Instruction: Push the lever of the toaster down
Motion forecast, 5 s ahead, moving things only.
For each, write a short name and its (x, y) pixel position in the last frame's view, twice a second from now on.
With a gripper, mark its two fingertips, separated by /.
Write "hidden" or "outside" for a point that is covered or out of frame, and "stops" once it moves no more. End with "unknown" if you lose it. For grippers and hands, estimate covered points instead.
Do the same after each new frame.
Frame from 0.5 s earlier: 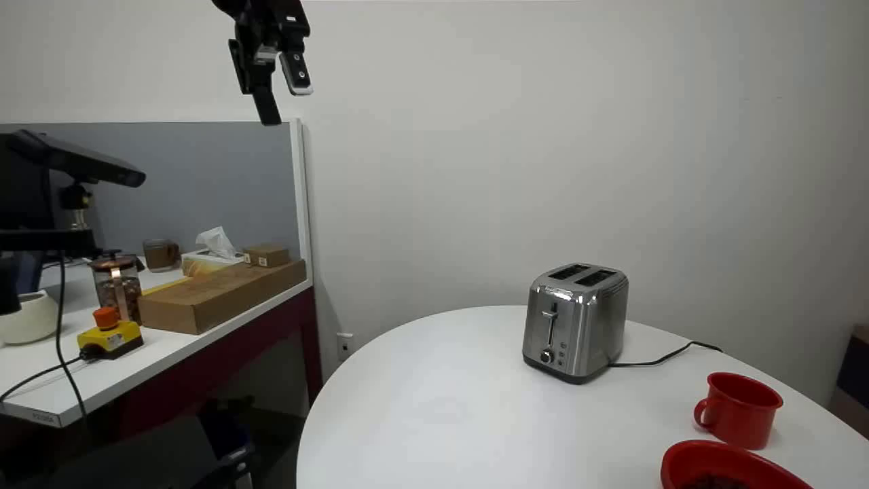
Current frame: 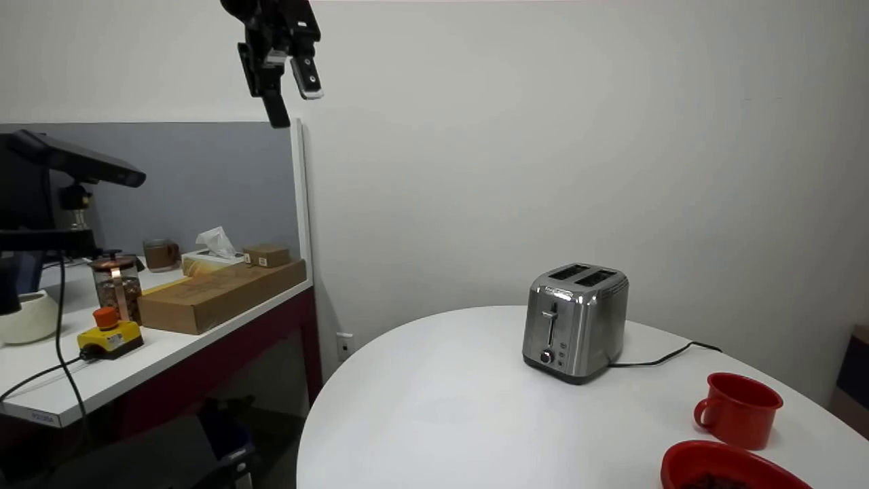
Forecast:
toaster lever: (549, 314) (549, 314) (549, 314) (549, 314) (549, 314) (549, 314) (549, 314) (549, 314) (549, 317) (547, 330) (546, 342)
gripper: (316, 97)/(289, 126) (410, 131)/(373, 153) (490, 176)/(447, 191) (530, 214)/(506, 220) (541, 242)/(541, 242) (544, 265)/(543, 265) (552, 284)/(552, 284) (553, 298)/(553, 298) (553, 312)/(553, 312) (550, 326)/(550, 326) (547, 342)/(547, 342)

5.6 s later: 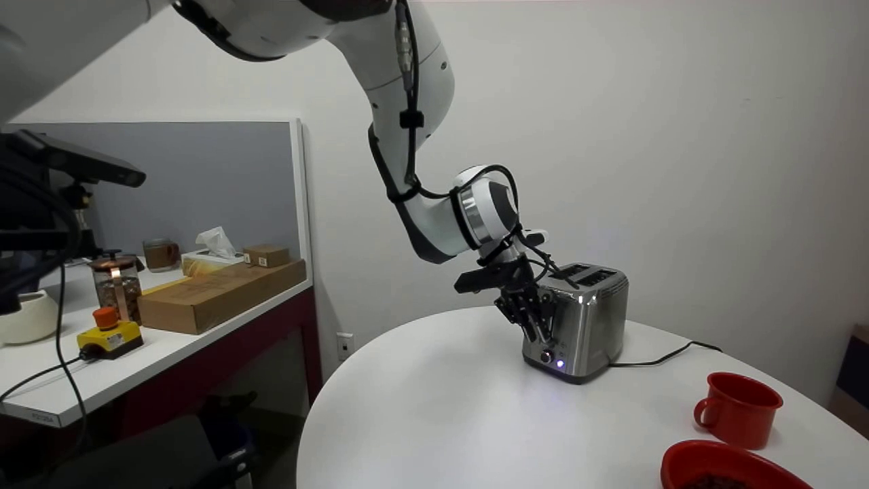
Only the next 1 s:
gripper: (547, 340)/(536, 340) (532, 290)/(503, 288) (481, 249)/(445, 252)

